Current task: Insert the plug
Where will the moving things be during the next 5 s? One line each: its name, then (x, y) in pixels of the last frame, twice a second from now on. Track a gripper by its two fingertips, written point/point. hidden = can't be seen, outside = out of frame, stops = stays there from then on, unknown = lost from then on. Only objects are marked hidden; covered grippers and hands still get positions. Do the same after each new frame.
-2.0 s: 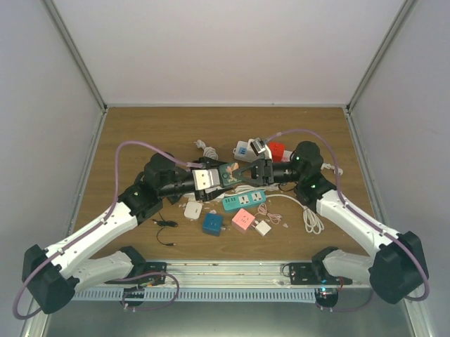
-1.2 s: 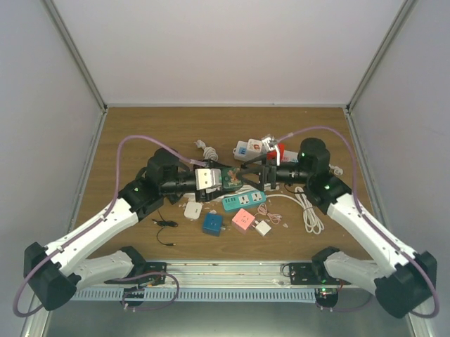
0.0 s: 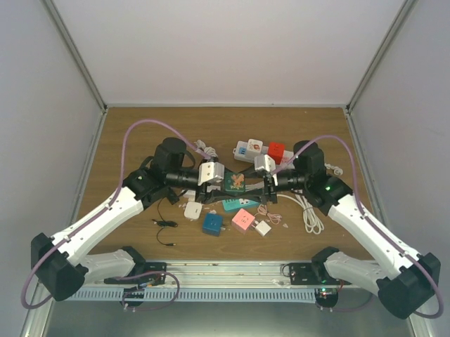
dark green cube adapter: (234, 183) (238, 179) (240, 175) (240, 178) (245, 165) (277, 158) (299, 153) stops
robot's left gripper: (235, 177)/(234, 197) (233, 168)/(235, 194) (235, 170)/(236, 190) (237, 174)/(236, 193) (223, 152)/(233, 181) (170, 125)/(195, 132) (171, 131)/(195, 139) (172, 130)/(196, 139) stops
robot's right gripper: (238, 194)/(238, 177) (242, 190)/(243, 170) (241, 189)/(244, 161) (237, 189)/(237, 166) (241, 170)/(249, 157) (294, 141)/(309, 144) (292, 150)/(307, 154) stops

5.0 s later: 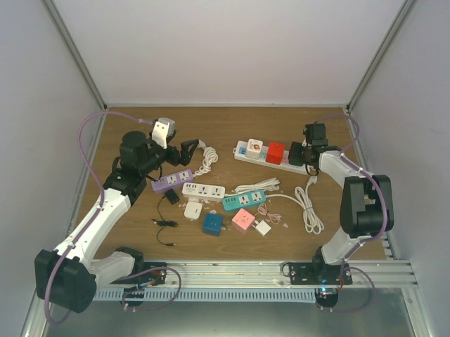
blue cube adapter: (213, 224) (213, 224) (213, 224) (213, 224) (213, 224) (213, 224) (213, 224) (213, 224) (209, 222) (208, 201) (209, 184)
robot's left gripper: (175, 132)/(197, 141) (174, 132)/(196, 141) (173, 132)/(195, 141) (173, 132)/(195, 141) (173, 132)/(195, 141) (176, 133)/(197, 142) (178, 133)/(198, 142) (178, 134)/(199, 143) (178, 133)/(198, 142) (176, 136)/(195, 136) (192, 169)/(205, 168)
robot's right gripper: (291, 152)/(305, 156) (289, 154)/(303, 158) (289, 155)/(303, 159) (289, 154)/(305, 159) (289, 144)/(311, 150) (261, 157)/(282, 156) (220, 216)/(235, 202) (208, 233)/(218, 215) (206, 227)/(213, 213) (205, 202)/(215, 189) (205, 190)/(214, 176)

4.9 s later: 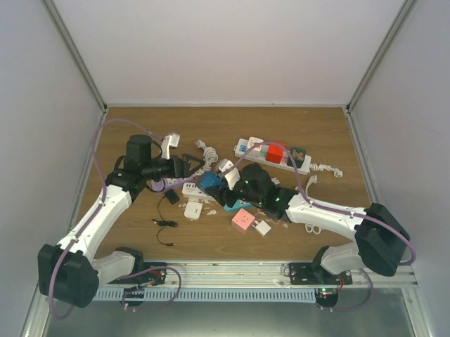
blue cube adapter: (210, 183) (207, 189) (211, 204) (211, 211) hidden (215, 194) (212, 186) (208, 184) (206, 186) (206, 188) (203, 184)
robot's left gripper: (190, 164)/(203, 163) (199, 181)/(208, 178) (190, 181)/(204, 177) (176, 177)/(194, 173) (170, 175)/(190, 170) (172, 174)/(192, 170) (184, 161)/(200, 166) (202, 171)/(206, 178) (204, 177)/(208, 184) (204, 180)/(208, 188) (198, 177)/(207, 182)
robot's right gripper: (206, 189)/(216, 176) (203, 195)/(211, 180) (204, 193)/(211, 180) (199, 207)/(214, 190) (204, 215)/(223, 204) (208, 210)/(221, 200) (214, 188)/(217, 176) (213, 189)/(207, 177) (211, 189)/(206, 179) (211, 190)/(206, 182) (217, 181)/(220, 169)

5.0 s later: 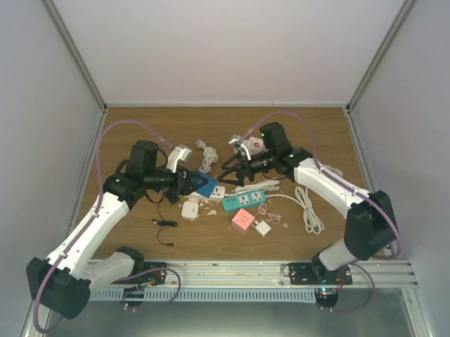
blue cube adapter: (203, 183) (171, 180) (169, 176) (170, 176) (171, 177) (171, 176) (171, 173) (171, 171) (173, 166) stops
purple power strip: (172, 180) (172, 180) (172, 180) (172, 180) (172, 180) (172, 179) (173, 177) (173, 174) (174, 170) stops
robot's left gripper: (196, 176)/(206, 181) (163, 176)/(180, 173) (158, 171)/(174, 167) (159, 173)/(175, 168) (160, 174)/(176, 169) (161, 176)/(176, 171) (161, 173)/(177, 170) (161, 169)/(177, 166) (164, 162)/(179, 159) (160, 148)/(185, 145) (157, 156)/(182, 154)
robot's right gripper: (218, 179)/(222, 168) (238, 169)/(254, 168) (241, 170)/(259, 169) (243, 171)/(261, 170) (243, 172)/(262, 170) (244, 172)/(262, 171) (244, 173)/(263, 172) (247, 175)/(265, 175) (247, 176)/(267, 175) (250, 174)/(269, 173) (210, 195)/(229, 188)

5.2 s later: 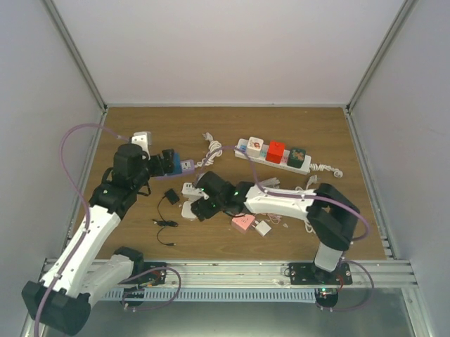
white square charger: (190, 210) (190, 210) (189, 210) (192, 199) (195, 189) (198, 179) (199, 173) (201, 173) (205, 173) stops
robot's left gripper: (146, 154)/(172, 151) (128, 148)/(156, 140) (130, 144)/(158, 136) (133, 144)/(160, 136) (158, 148)/(182, 147) (186, 163)/(198, 164) (195, 169)/(198, 169) (196, 169)/(198, 169) (200, 167)/(201, 169) (202, 168)/(202, 170) (203, 167)/(205, 174)
robot's right gripper: (193, 211)/(210, 199) (186, 222)/(196, 203) (188, 221)/(196, 201) (190, 217)/(196, 202) (191, 202)/(200, 185) (195, 185)/(207, 169) (195, 182)/(208, 167) (195, 184)/(210, 162) (215, 165)/(221, 153) (211, 167)/(211, 163) (210, 169)/(210, 166)

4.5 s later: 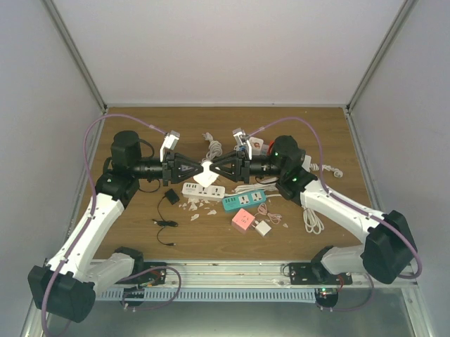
white square charger: (206, 174) (205, 175) (204, 176) (201, 174) (195, 167) (189, 160) (179, 151) (175, 152) (172, 154) stops
robot's left gripper: (202, 168)/(202, 170) (205, 169)/(206, 176) (211, 177)/(213, 182) (213, 183)/(214, 185) (209, 176)/(211, 180) (189, 163)/(191, 167) (169, 153)/(170, 156) (169, 154)/(170, 158) stops
robot's right gripper: (210, 167)/(211, 164) (210, 169)/(210, 166) (208, 171)/(208, 167) (207, 174)/(207, 170) (218, 170)/(221, 157) (230, 169)/(236, 160) (223, 168)/(230, 161) (214, 167)/(223, 162) (217, 169)/(226, 163) (217, 174)/(227, 167) (217, 174)/(226, 167)

